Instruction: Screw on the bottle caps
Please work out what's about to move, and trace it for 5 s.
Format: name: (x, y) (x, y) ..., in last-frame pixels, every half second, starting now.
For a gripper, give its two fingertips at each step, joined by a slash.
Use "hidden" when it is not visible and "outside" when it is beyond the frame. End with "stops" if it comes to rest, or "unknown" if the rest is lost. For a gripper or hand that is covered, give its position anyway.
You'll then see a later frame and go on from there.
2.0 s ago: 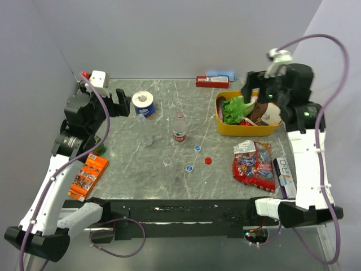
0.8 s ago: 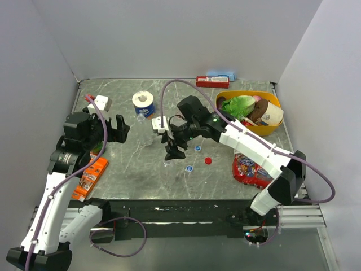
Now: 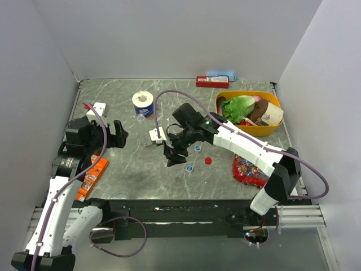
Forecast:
clear unlabeled plastic bottle: (168, 176) (170, 165) (163, 149) (155, 140) (149, 134) (147, 140) (133, 138) (116, 130) (110, 128) (109, 128) (121, 137)
robot's left gripper: (107, 130)/(127, 133) (124, 142)/(139, 152) (140, 128)/(149, 146) (155, 131)/(161, 149) (157, 134)/(162, 150) (156, 140)/(160, 152) (140, 136)/(148, 147) (121, 129)/(131, 134) (114, 130)/(125, 134) (113, 130)/(124, 134) (119, 134)/(129, 139)
robot's right gripper: (168, 166)/(164, 155) (169, 152)/(169, 148) (172, 123)/(172, 118) (163, 123)/(162, 117) (160, 123)/(160, 117) (159, 126)/(159, 111) (192, 154)/(189, 141) (193, 170)/(185, 162) (193, 171)/(185, 165) stops

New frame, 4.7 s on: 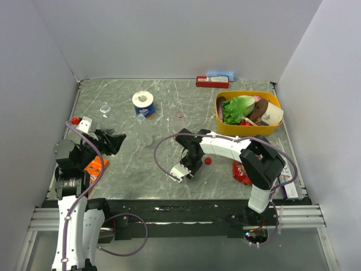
clear unlabeled plastic bottle: (109, 128) (133, 145) (151, 157) (155, 158) (156, 158) (155, 156) (154, 156) (153, 155) stops
blue and white bottle cap: hidden hidden (192, 144) hidden hidden (169, 146) (166, 145) (164, 142) (162, 140) (159, 135) (162, 138)
robot's left gripper: (114, 130)/(125, 134) (133, 141)/(140, 150) (157, 151)/(160, 164) (163, 153)/(164, 166) (164, 151)/(165, 165) (162, 151)/(165, 164) (159, 149)/(164, 161) (159, 151)/(164, 162) (159, 149)/(165, 159) (158, 148)/(165, 158) (158, 144)/(165, 154)
robot's right gripper: (192, 172)/(187, 169) (186, 156)/(183, 151) (190, 149)/(187, 142) (180, 153)/(176, 147) (177, 156)/(174, 150) (174, 151)/(172, 145) (170, 146)/(169, 140) (166, 145)/(167, 139) (164, 141)/(165, 136) (165, 142)/(167, 135) (175, 150)/(176, 139)

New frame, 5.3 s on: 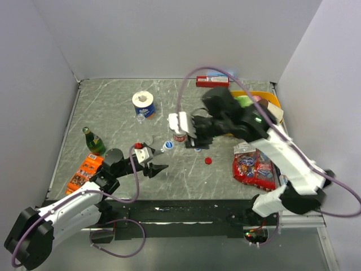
blue and white bottle cap: (168, 146) hidden hidden hidden hidden hidden hidden hidden (167, 139) hidden (174, 152)
robot's left gripper: (164, 153)/(168, 165) (168, 156)/(170, 169) (169, 158)/(170, 171) (169, 159)/(170, 172) (169, 158)/(170, 171) (169, 157)/(170, 170) (169, 157)/(170, 170) (167, 156)/(170, 168) (156, 149)/(163, 158) (160, 145)/(167, 154) (166, 159)/(168, 171)
robot's right gripper: (187, 145)/(186, 132) (186, 161)/(177, 151) (181, 160)/(172, 152) (178, 158)/(170, 150) (183, 158)/(174, 149) (183, 158)/(173, 149) (181, 158)/(174, 152) (178, 156)/(174, 150) (166, 139)/(168, 135) (175, 134)/(178, 120) (187, 158)/(178, 143)

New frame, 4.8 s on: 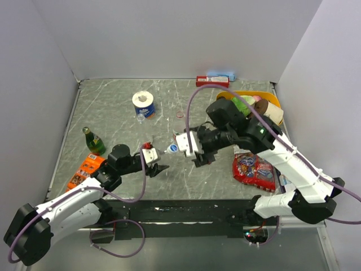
clear unlabeled plastic bottle: (159, 158) (160, 164) (161, 165) (161, 163) (161, 160) (163, 159) (164, 161) (165, 162) (165, 162) (164, 154) (164, 146)
blue and white bottle cap: (173, 148) (176, 159) hidden hidden hidden hidden hidden hidden hidden hidden hidden
robot's left gripper: (165, 154)/(169, 166) (168, 160)/(169, 173) (170, 159)/(170, 172) (169, 160)/(169, 173) (170, 148)/(172, 161) (172, 154)/(174, 166) (173, 158)/(173, 171) (173, 158)/(173, 171) (173, 158)/(172, 171) (167, 147)/(172, 159) (159, 141)/(167, 150)
robot's right gripper: (192, 158)/(186, 141) (186, 164)/(176, 154) (186, 168)/(176, 160) (181, 166)/(177, 163) (173, 162)/(173, 162) (174, 158)/(171, 152) (194, 166)/(183, 153) (191, 163)/(182, 153) (188, 162)/(182, 155) (177, 148)/(175, 141) (170, 137)/(173, 133)

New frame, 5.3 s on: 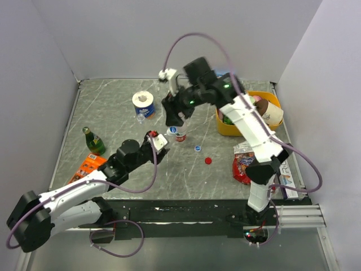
clear unlabeled plastic bottle: (164, 145) (165, 160) (165, 160) (165, 159) (165, 156) (166, 145) (169, 141) (167, 144) (164, 149) stops
blue and white bottle cap: (172, 130) (180, 154) hidden hidden hidden (176, 131) (182, 131) (184, 140) (181, 148) stops
robot's left gripper: (162, 139)/(170, 149) (171, 159)/(170, 172) (171, 163)/(169, 175) (172, 162)/(169, 174) (170, 155)/(170, 168) (158, 137)/(166, 147) (169, 141)/(173, 153) (168, 150)/(165, 162) (166, 153)/(163, 165) (166, 152)/(162, 164) (164, 152)/(160, 164)
robot's right gripper: (167, 125)/(174, 113) (196, 169)/(188, 151) (187, 162)/(178, 150) (187, 164)/(181, 157) (181, 153)/(180, 152) (174, 132)/(177, 130) (189, 121)/(193, 107) (189, 159)/(183, 145) (187, 155)/(181, 145) (185, 155)/(179, 147) (183, 153)/(178, 149)

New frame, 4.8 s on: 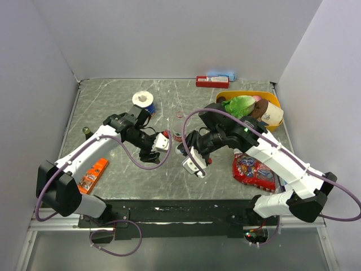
clear unlabeled plastic bottle: (163, 151) (162, 148) (166, 142) (168, 140) (168, 142) (168, 141) (173, 137) (198, 127) (200, 121) stops
blue and white bottle cap: (180, 150) hidden hidden (179, 126) (178, 128) hidden (177, 123) hidden hidden hidden hidden
robot's left gripper: (165, 152)/(161, 164) (162, 149)/(160, 161) (162, 138)/(168, 149) (165, 139)/(172, 150) (170, 142)/(176, 153) (171, 142)/(177, 153) (168, 138)/(178, 154) (155, 140)/(166, 155) (146, 127)/(159, 141) (143, 126)/(157, 138) (141, 124)/(155, 136)
robot's right gripper: (183, 153)/(179, 149) (180, 148)/(176, 143) (167, 133)/(167, 133) (178, 113)/(184, 105) (174, 133)/(179, 119) (171, 129)/(174, 120) (178, 123)/(180, 118) (204, 115)/(207, 109) (199, 106)/(202, 102) (196, 108)/(199, 104) (195, 111)/(202, 102)

